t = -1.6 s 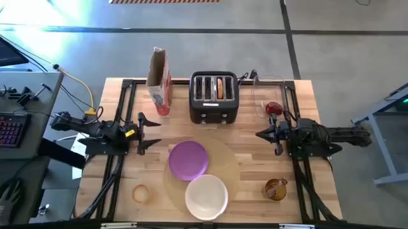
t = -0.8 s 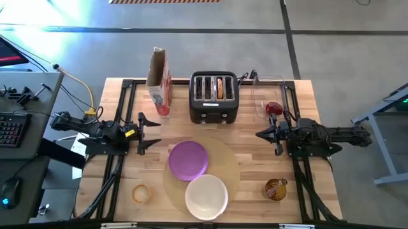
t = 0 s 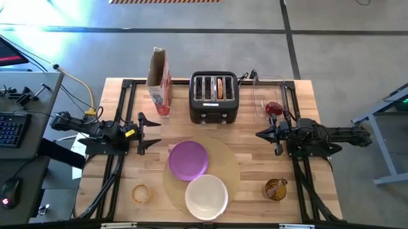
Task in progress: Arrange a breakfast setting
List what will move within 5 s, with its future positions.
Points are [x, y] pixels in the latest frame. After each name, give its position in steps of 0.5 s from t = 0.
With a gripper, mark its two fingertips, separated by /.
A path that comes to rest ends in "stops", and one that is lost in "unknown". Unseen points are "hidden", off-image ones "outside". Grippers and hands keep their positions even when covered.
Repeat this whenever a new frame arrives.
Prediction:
robot's left gripper: [161, 125]/[162, 139] [161, 125]/[162, 139] [161, 125]/[162, 139] [161, 125]/[162, 139] [161, 125]/[161, 139] [159, 117]/[162, 129] [158, 116]/[163, 123] [160, 121]/[165, 127] [164, 122]/[168, 129] [162, 120]/[168, 128] [160, 122]/[169, 129]

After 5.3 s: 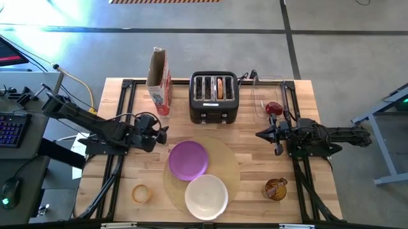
red and white cereal box: [161, 83] [161, 83] [161, 83] [161, 83] [161, 83] [161, 83] [161, 83] [158, 82] [159, 81] [157, 80] [156, 76]
robot's left gripper: [158, 121]/[168, 126] [155, 116]/[169, 121] [156, 113]/[171, 117] [155, 109]/[170, 111] [155, 108]/[170, 110] [154, 107]/[168, 106] [154, 104]/[168, 102] [157, 103]/[166, 102] [159, 103]/[165, 102] [158, 102]/[164, 101] [154, 100]/[161, 100]

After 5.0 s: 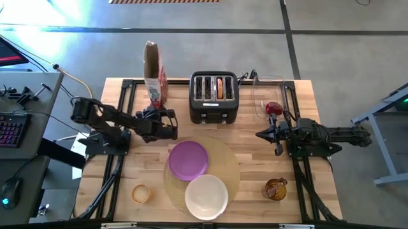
red and white cereal box: [156, 76] [159, 78] [162, 81] [165, 83] [169, 92] [175, 106] [185, 128] [193, 143] [196, 155] [193, 160] [189, 164]
robot's left gripper: [154, 100]/[161, 100] [153, 100]/[160, 101] [150, 98]/[156, 100] [153, 103]/[158, 106] [154, 105]/[158, 110] [157, 111]/[160, 119] [162, 121]/[163, 129] [169, 125]/[169, 133] [175, 133]/[173, 140] [175, 135]/[173, 141] [175, 141]/[172, 146]

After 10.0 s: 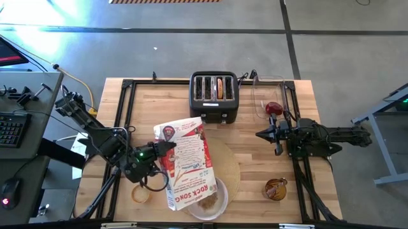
red and white cereal box: [186, 163] [186, 163] [186, 164] [186, 165] [185, 166] [184, 167] [186, 162] [188, 149] [190, 137] [189, 124] [188, 111]
robot's left gripper: [176, 144]/[172, 145] [176, 144]/[172, 145] [175, 144]/[172, 145] [175, 144]/[172, 146] [172, 143]/[169, 145] [170, 144]/[167, 148] [170, 145]/[167, 150] [168, 140]/[166, 146] [164, 127]/[165, 133] [165, 129]/[165, 131] [162, 121]/[163, 123]

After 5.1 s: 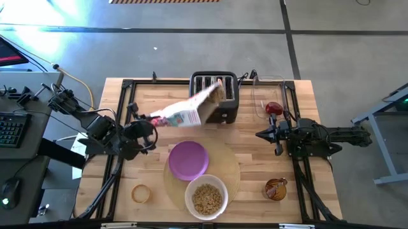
red and white cereal box: [188, 108] [175, 96] [165, 87] [160, 84] [154, 81] [147, 80] [143, 79] [143, 81] [143, 82] stops
robot's left gripper: [160, 116]/[161, 118] [154, 106]/[155, 108] [151, 103]/[153, 105] [153, 105]/[155, 106] [150, 103]/[152, 104] [145, 102]/[147, 102] [142, 100]/[144, 100] [144, 103]/[146, 103] [143, 104]/[149, 104] [141, 106]/[151, 106] [141, 107]/[151, 108]

